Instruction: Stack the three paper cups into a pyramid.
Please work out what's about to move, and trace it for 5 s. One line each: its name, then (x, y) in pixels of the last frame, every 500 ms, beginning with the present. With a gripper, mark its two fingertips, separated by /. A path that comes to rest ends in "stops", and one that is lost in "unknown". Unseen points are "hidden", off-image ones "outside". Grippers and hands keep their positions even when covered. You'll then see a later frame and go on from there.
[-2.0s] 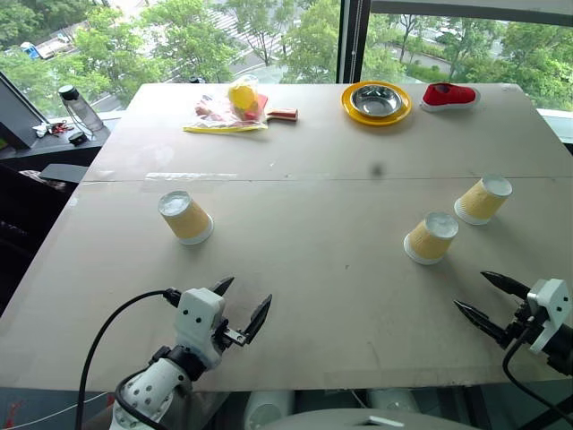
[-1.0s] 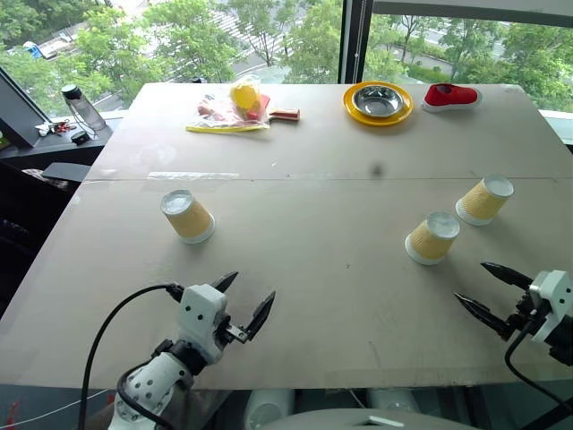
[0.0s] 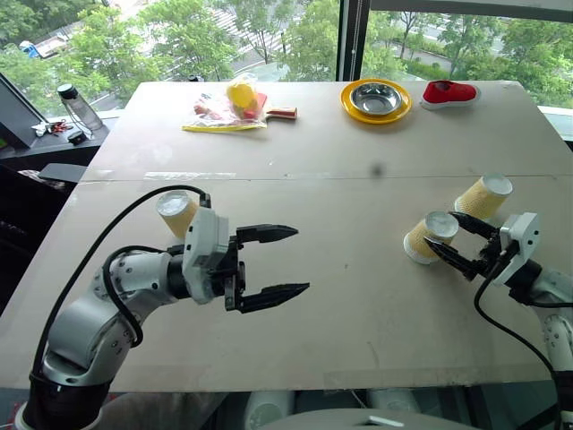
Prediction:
yellow paper cup: (431, 238) (389, 220) (347, 202) (321, 192) (320, 192) stops
yellow paper cup: (483, 200) (483, 200) (483, 200) (483, 200) (481, 199) (476, 193) (476, 193) (476, 193) (475, 193) (436, 192) (390, 192)
yellow paper cup: (186, 218) (185, 217) (183, 216) (182, 216) (180, 216) (172, 219) stops
left gripper: (299, 231)/(310, 285) (273, 218)/(291, 262) (247, 206)/(272, 239) (237, 194)/(266, 221) (304, 175)/(328, 211) (334, 168)/(353, 208) (341, 163)/(360, 206) (345, 162)/(364, 207) (348, 160)/(367, 206) (323, 171)/(346, 213) (292, 186)/(320, 221)
right gripper: (449, 211)/(423, 237) (402, 193)/(379, 219) (356, 175)/(334, 200) (334, 160)/(308, 188) (456, 146)/(417, 164) (509, 174)/(478, 168) (505, 177)/(474, 172) (501, 176)/(472, 173) (499, 174)/(474, 173) (457, 172)/(433, 175) (404, 169)/(381, 178)

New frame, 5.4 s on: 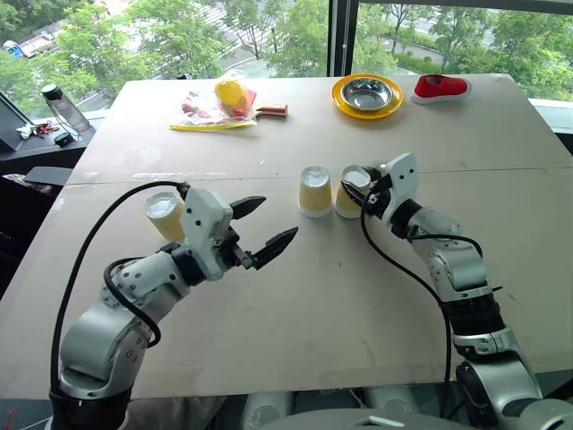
yellow paper cup: (172, 219) (172, 219) (179, 217) (183, 215) (184, 214) (185, 214) (185, 213) (230, 159) (325, 137) (347, 144) (347, 150)
left gripper: (267, 198)/(299, 228) (262, 196)/(295, 225) (190, 208)/(239, 218) (152, 211)/(203, 209) (147, 204)/(194, 199) (152, 200)/(195, 194) (159, 198)/(191, 192) (209, 133)/(240, 142) (322, 103)/(345, 123) (349, 109)/(370, 133) (351, 116)/(371, 144)
right gripper: (362, 167)/(340, 181) (361, 166)/(331, 186) (392, 199)/(365, 228) (390, 218)/(374, 262) (384, 215)/(371, 265) (384, 213)/(371, 262) (386, 212)/(371, 262) (389, 207)/(374, 255) (433, 197)/(407, 235) (448, 198)/(418, 233) (451, 201)/(421, 237)

